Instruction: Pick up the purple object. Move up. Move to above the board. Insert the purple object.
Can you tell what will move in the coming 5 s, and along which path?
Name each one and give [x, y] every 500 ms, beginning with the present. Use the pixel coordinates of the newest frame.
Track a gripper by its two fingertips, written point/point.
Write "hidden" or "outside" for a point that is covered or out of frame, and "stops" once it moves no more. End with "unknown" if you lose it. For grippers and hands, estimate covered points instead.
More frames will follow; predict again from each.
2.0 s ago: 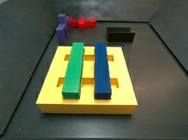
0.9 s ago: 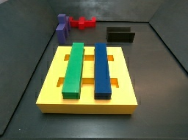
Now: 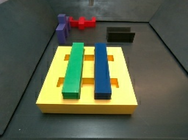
purple three-legged block: [63, 28] [63, 28] [63, 28] [63, 28] [63, 28] [63, 28] [63, 28] [62, 29] [62, 27] [61, 22] [57, 8]
robot gripper: [91, 6]/[91, 2] [80, 13]/[81, 7] [69, 19]/[71, 13] [62, 24]/[64, 17] [62, 25]/[65, 18] [62, 25]/[65, 18] [61, 24]/[64, 19] [62, 23]/[63, 19] [61, 21]/[63, 17] [60, 15]/[62, 12] outside

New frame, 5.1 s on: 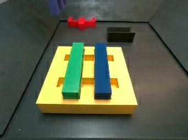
purple three-legged block: [56, 4] hidden [79, 0] [106, 1] [108, 1] [103, 0] [95, 1] [89, 2] [88, 5] [90, 29] [91, 45]
robot gripper: outside outside outside outside outside outside outside outside outside [101, 32]/[81, 33] [101, 37]/[80, 38]

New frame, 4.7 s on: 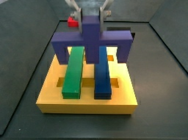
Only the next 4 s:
purple three-legged block: [92, 41] [90, 48] [88, 54] [85, 60] [86, 65] [88, 69] stops
robot gripper: [101, 32]/[81, 33] [100, 40]/[80, 41] [97, 47]/[77, 47] [95, 53]/[75, 54] [96, 59]/[77, 60] [98, 62]/[80, 63] stops

